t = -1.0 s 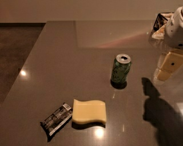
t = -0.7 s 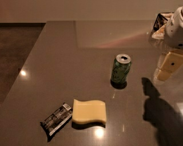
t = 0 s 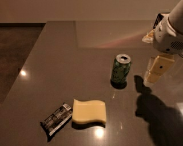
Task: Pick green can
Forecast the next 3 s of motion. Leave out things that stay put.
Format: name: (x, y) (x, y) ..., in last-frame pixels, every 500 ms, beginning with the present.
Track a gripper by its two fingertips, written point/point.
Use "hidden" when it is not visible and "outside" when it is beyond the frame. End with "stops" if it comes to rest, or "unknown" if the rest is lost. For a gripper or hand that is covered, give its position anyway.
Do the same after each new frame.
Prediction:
green can: (121, 69) (121, 69) (121, 69) (121, 69) (119, 68) (117, 66) (115, 65)
robot gripper: (148, 84)/(144, 40) (139, 82)/(137, 41) (131, 81)/(130, 44) (124, 81)/(122, 49) (119, 78)/(117, 50) (116, 73)/(113, 50) (112, 67)/(109, 49)

